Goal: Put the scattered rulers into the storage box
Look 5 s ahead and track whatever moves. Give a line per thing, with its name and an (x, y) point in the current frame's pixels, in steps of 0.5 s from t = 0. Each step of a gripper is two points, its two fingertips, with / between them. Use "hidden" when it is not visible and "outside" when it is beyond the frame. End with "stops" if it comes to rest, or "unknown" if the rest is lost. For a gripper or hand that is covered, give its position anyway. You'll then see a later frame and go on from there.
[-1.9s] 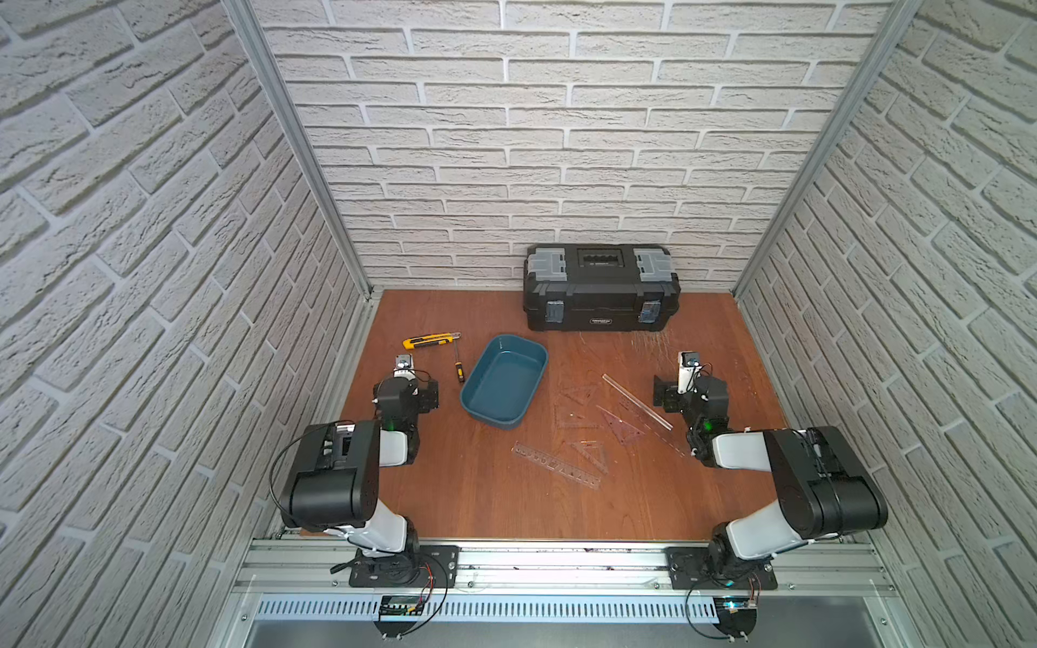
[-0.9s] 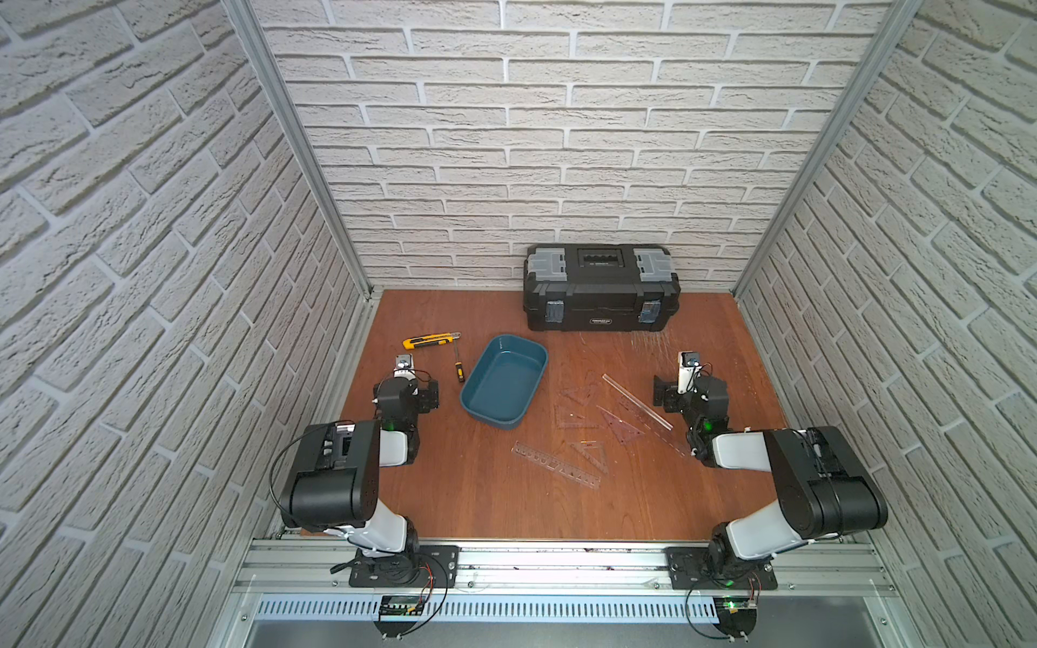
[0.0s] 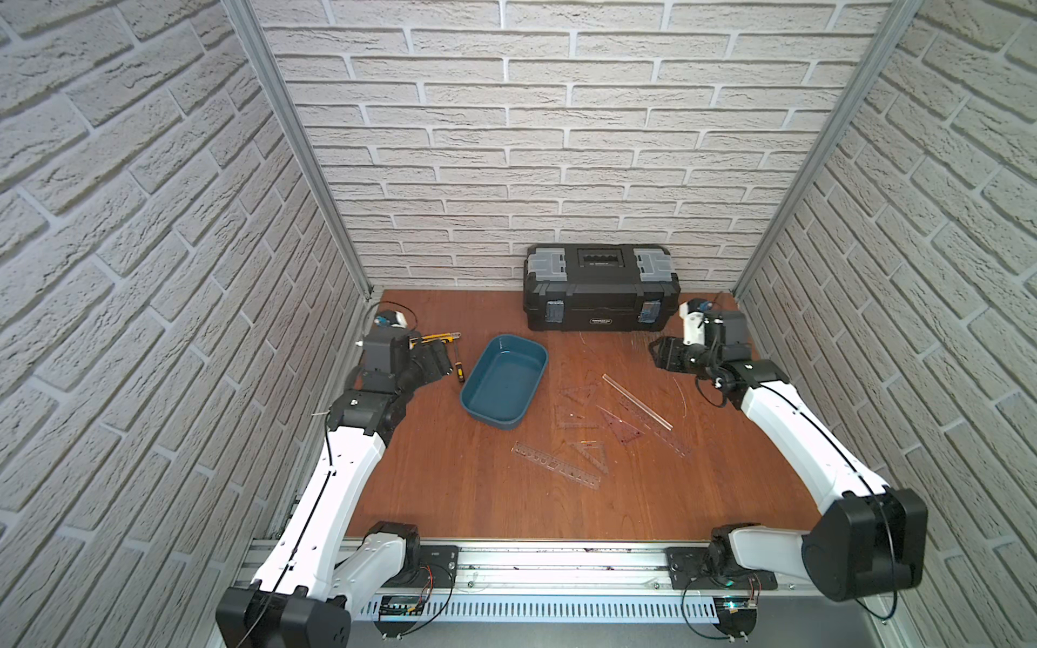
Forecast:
thin clear straight ruler: (637, 402) (637, 402) (637, 402) (637, 402) (636, 403) (634, 407) (629, 401) (581, 387) (528, 380) (510, 381) (502, 386)
robot's left gripper: (409, 361)/(445, 347) (488, 401)/(521, 399) (507, 407)/(540, 407) (511, 408)/(544, 408) (514, 410)/(546, 409) (513, 409)/(545, 408) (504, 408)/(538, 408) (489, 411)/(524, 408) (465, 422)/(501, 416) stops
robot's right gripper: (649, 346)/(673, 350) (609, 385)/(620, 382) (612, 389)/(623, 385) (616, 386)/(625, 383) (615, 387)/(623, 384) (619, 385)/(622, 384) (614, 377)/(617, 376) (578, 355)/(581, 355) (522, 347)/(524, 349) (519, 345)/(522, 348) (513, 339)/(529, 346)

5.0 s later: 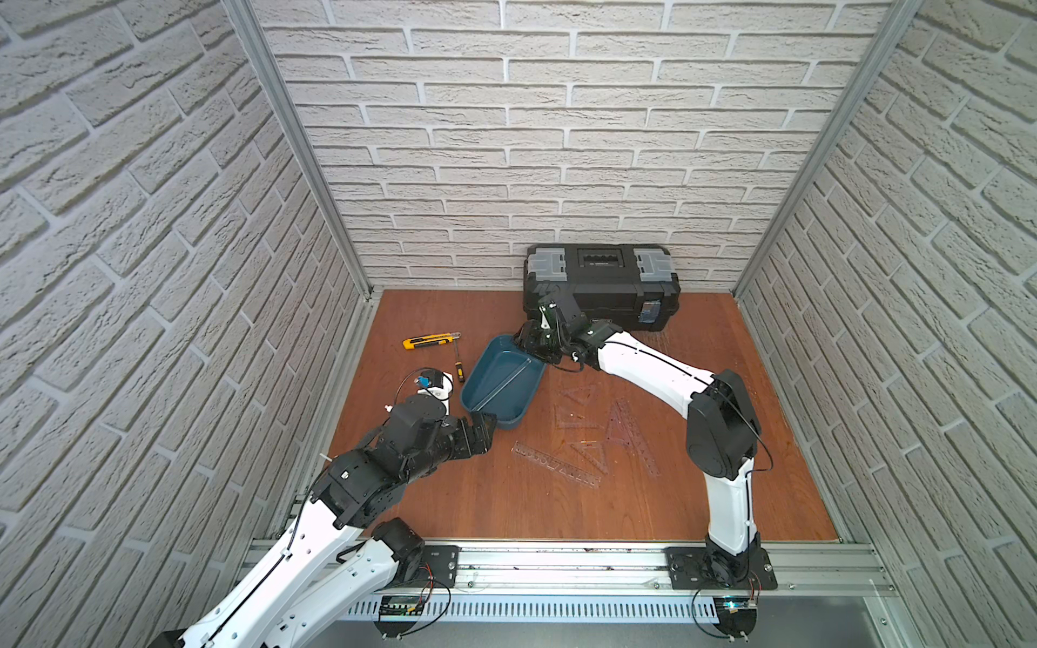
robot's left gripper: (458, 424)/(496, 418) (470, 409)/(507, 402) (493, 415)/(527, 409) (506, 427)/(539, 422) (492, 437)/(525, 432) (471, 441)/(504, 432) (465, 446)/(499, 437) stops
robot's right gripper: (512, 339)/(527, 347) (571, 354)/(589, 354) (625, 405)/(640, 406) (624, 424)/(637, 425) (590, 442)/(600, 440) (562, 461)/(573, 453) (557, 468)/(569, 456) (553, 468)/(564, 455) stops

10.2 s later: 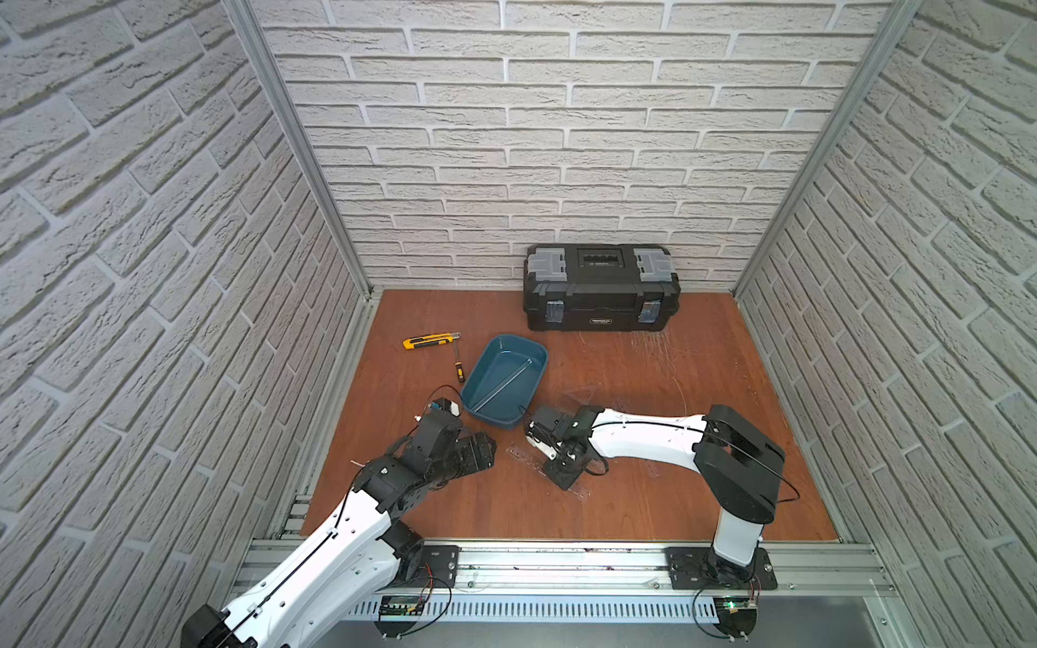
clear stencil ruler: (548, 471) (546, 471) (546, 471) (546, 471) (546, 471) (546, 471) (547, 471) (548, 470) (548, 471) (541, 450) (506, 369)
robot's left gripper: (461, 456)/(495, 445) (460, 457)/(494, 446) (457, 460)/(492, 448) (457, 461)/(491, 449) (457, 461)/(491, 449) (457, 461)/(491, 449) (457, 461)/(491, 449) (457, 462)/(491, 450) (457, 461)/(491, 450) (454, 455)/(490, 444) (458, 419)/(493, 408)
robot's right gripper: (560, 476)/(561, 474) (542, 469)/(551, 459) (543, 475)/(552, 464) (542, 479)/(552, 466) (542, 478)/(553, 464) (543, 477)/(553, 463) (543, 475)/(554, 462) (543, 476)/(554, 463) (546, 472)/(550, 467) (551, 467)/(552, 467) (491, 365)/(492, 365)

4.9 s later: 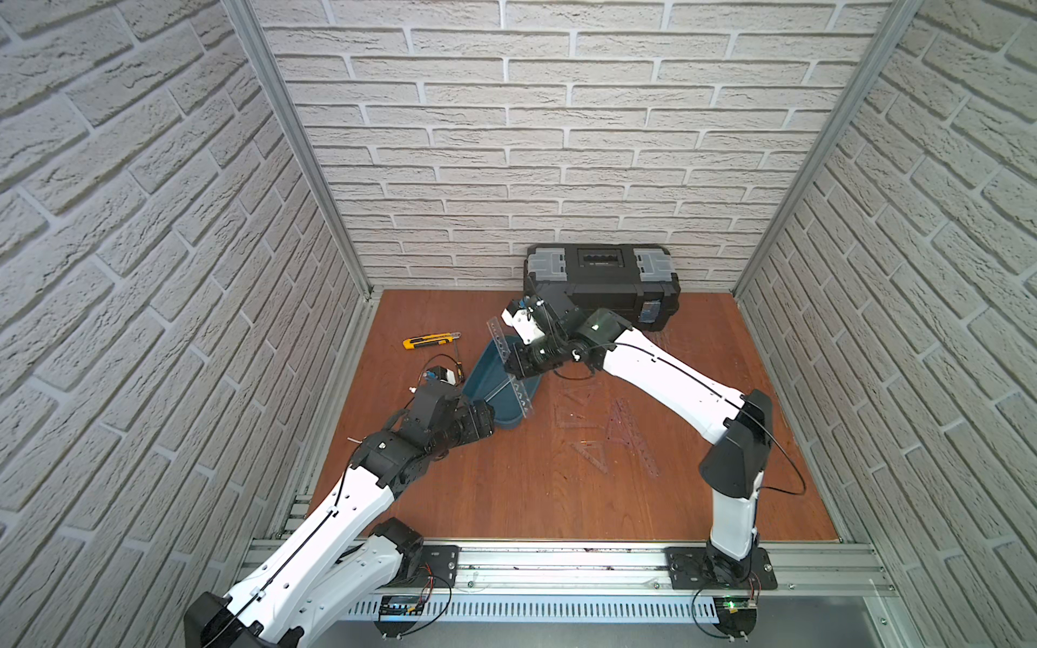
clear stencil ruler: (509, 366) (496, 382) (501, 384) stops
robot's left gripper: (457, 422)/(493, 411) (446, 418)/(482, 406) (442, 421)/(479, 409) (452, 418)/(488, 407) (500, 421)/(536, 418) (504, 435)/(539, 431) (491, 442)/(527, 438) stops
robot's right gripper: (506, 370)/(507, 369) (491, 378)/(492, 378) (486, 368)/(506, 375) (522, 352)/(543, 351) (604, 427)/(622, 425) (588, 461)/(602, 455) (582, 460)/(595, 452) (581, 460)/(593, 453) stops

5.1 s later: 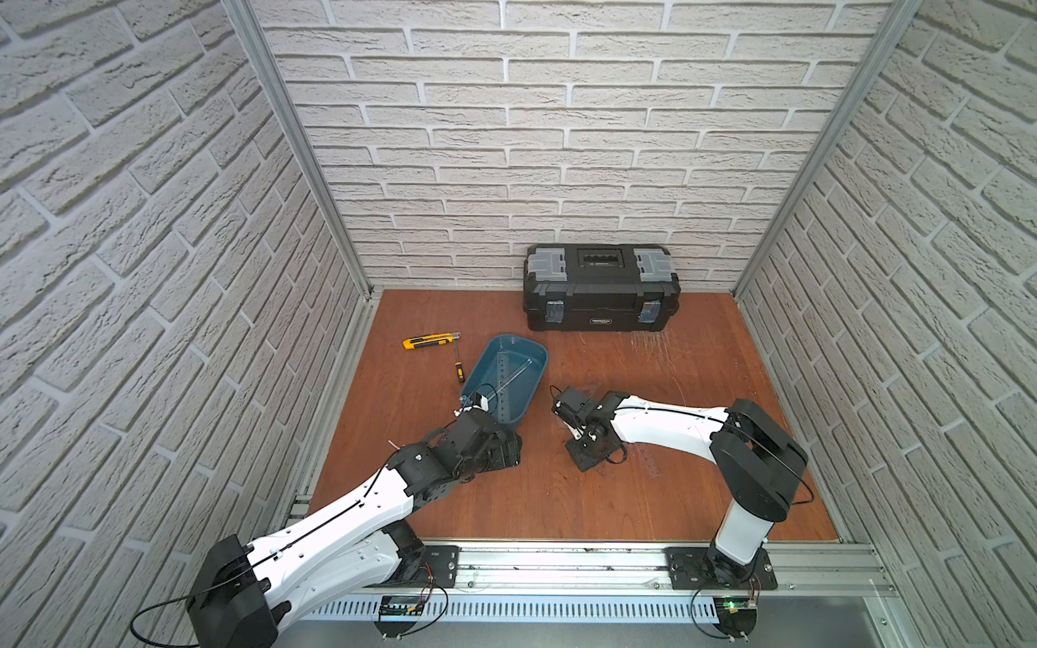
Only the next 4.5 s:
robot's left gripper: (485, 448)/(520, 442) (489, 450)/(525, 443) (503, 455)/(539, 447) (503, 457)/(538, 447) (497, 456)/(531, 446) (515, 450)/(545, 445) (548, 452)/(570, 452) (557, 457)/(575, 459) (561, 459)/(573, 461) (565, 462)/(572, 463)
robot's right gripper: (585, 459)/(586, 459) (571, 461)/(579, 457) (586, 467)/(610, 461) (575, 467)/(597, 464) (557, 479)/(578, 477) (596, 453)/(619, 451) (612, 457)/(631, 457) stops

